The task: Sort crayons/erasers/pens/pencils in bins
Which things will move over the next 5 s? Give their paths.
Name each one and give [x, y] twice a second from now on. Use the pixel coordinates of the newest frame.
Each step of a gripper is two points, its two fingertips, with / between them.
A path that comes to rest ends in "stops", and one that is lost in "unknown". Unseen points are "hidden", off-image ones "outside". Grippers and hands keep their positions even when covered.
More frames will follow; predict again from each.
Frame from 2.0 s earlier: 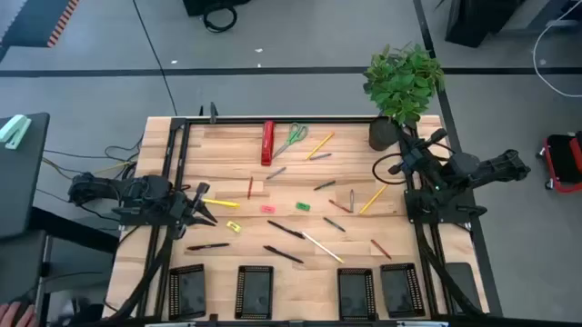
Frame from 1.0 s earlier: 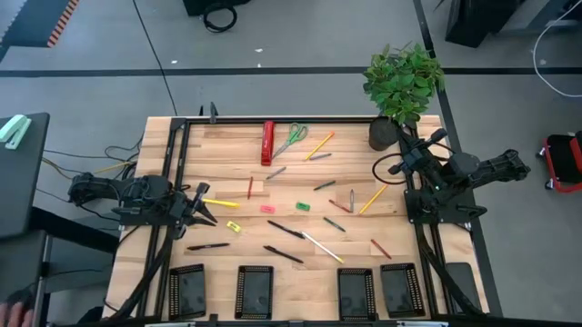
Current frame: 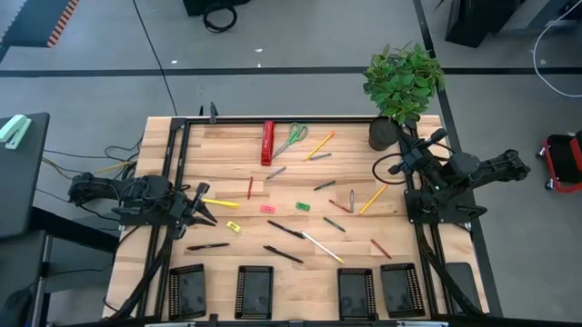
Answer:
robot's left gripper: [217, 223]/[215, 226] [219, 220]/[217, 223] [218, 218]/[217, 222] [212, 213]/[211, 216] [197, 186]/[196, 189] [229, 168]/[229, 171] [249, 194]/[250, 200] [237, 203]/[237, 217] [226, 206]/[226, 216] [225, 202]/[225, 210] [229, 200]/[229, 207]
robot's right gripper: [395, 131]/[396, 130] [395, 131]/[396, 130] [395, 131]/[396, 130] [368, 170]/[368, 170] [336, 197]/[336, 197] [334, 199]/[333, 199] [333, 204]/[333, 204] [332, 201]/[332, 200] [332, 184]/[332, 184] stops

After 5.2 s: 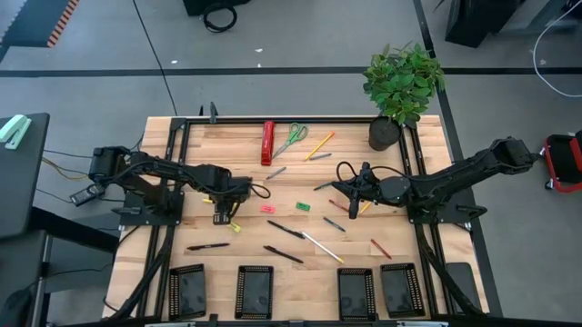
yellow pen: [221, 203] [221, 203] [220, 206] [232, 204] [258, 234] [271, 245] [261, 253] [221, 274] [192, 285] [190, 289] [190, 292]
robot's left gripper: [229, 202]/[229, 208] [228, 204]/[228, 210] [228, 205]/[228, 208] [241, 203]/[241, 206] [266, 230]/[267, 233] [287, 231]/[288, 235] [272, 257]/[274, 260] [216, 266]/[218, 268] [192, 279]/[195, 281] [189, 280]/[192, 283] [192, 271]/[197, 277]
robot's right gripper: [332, 184]/[332, 183] [332, 184]/[332, 183] [332, 184]/[332, 183] [332, 184]/[332, 183] [332, 184]/[332, 184] [330, 200]/[329, 199] [330, 207]/[330, 207] [330, 207]/[330, 206] [329, 202]/[329, 202] [329, 196]/[329, 195] [329, 196]/[329, 195]

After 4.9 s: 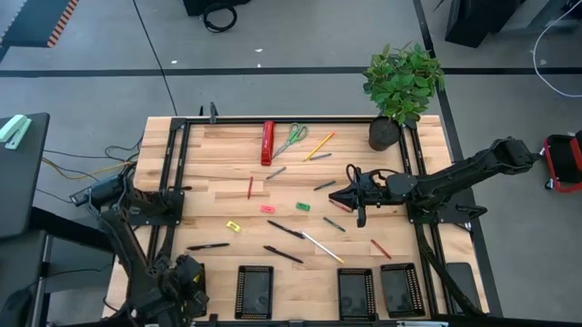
black pen: [208, 246] hidden hidden hidden hidden hidden hidden [201, 257] [188, 280] hidden hidden
robot's left gripper: [189, 278]/[195, 283] [207, 242]/[210, 248] [208, 243]/[209, 250] [206, 242]/[208, 250] [206, 241]/[207, 246] [210, 241]/[210, 243] [204, 237]/[205, 240] [194, 262]/[196, 264] [185, 287]/[187, 288] [192, 292]/[194, 294] [188, 294]/[190, 296]

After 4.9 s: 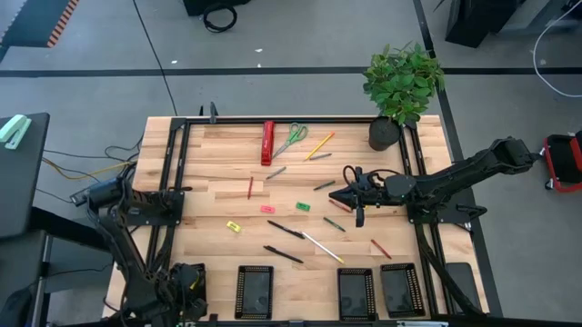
robot's left gripper: [189, 295]/[191, 297] [187, 292]/[191, 296] [214, 262]/[217, 266] [265, 213]/[266, 218] [283, 213]/[283, 218] [290, 228]/[289, 233] [288, 229]/[288, 232] [287, 233]/[286, 235] [273, 230]/[273, 233] [248, 240]/[248, 242] [205, 254]/[207, 256]
robot's right gripper: [329, 195]/[329, 194] [329, 193]/[329, 193] [329, 196]/[329, 195] [329, 197]/[329, 196] [331, 202]/[331, 201] [338, 206]/[338, 206] [343, 207]/[343, 207] [339, 206]/[339, 205] [339, 206]/[339, 206] [339, 206]/[339, 206] [335, 204]/[335, 204]

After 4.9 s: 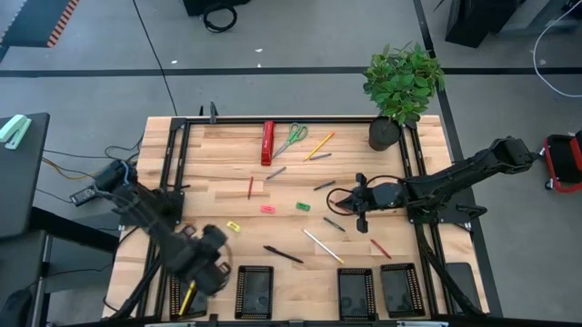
black pen: hidden [194, 273] hidden hidden hidden [198, 293] stops
pink eraser: [267, 209] [267, 209] [267, 209] [267, 209] [267, 209] hidden hidden hidden hidden hidden [264, 244]
robot's left gripper: [212, 251]/[213, 252] [193, 272]/[195, 274] [196, 285]/[198, 286] [196, 285]/[201, 289] [223, 259]/[227, 263] [274, 232]/[276, 236] [266, 208]/[268, 216] [267, 202]/[268, 215] [268, 205]/[268, 215] [268, 205]/[269, 209] [267, 224]/[267, 228]

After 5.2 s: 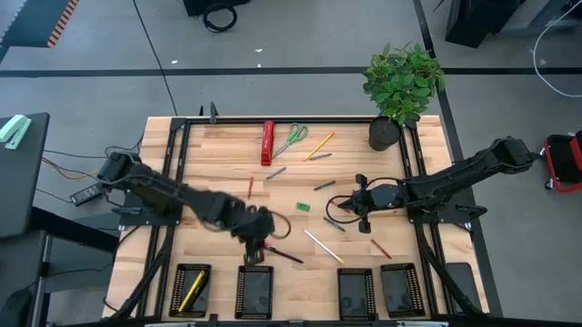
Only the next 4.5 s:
pink eraser: [264, 244] [260, 281] [261, 278] stops
robot's left gripper: [265, 246]/[265, 250] [259, 280]/[260, 284] [258, 276]/[259, 284] [253, 270]/[255, 283] [233, 234]/[235, 243] [231, 221]/[228, 231] [235, 221]/[232, 230] [235, 222]/[231, 231] [235, 223]/[231, 231] [238, 225]/[236, 230]

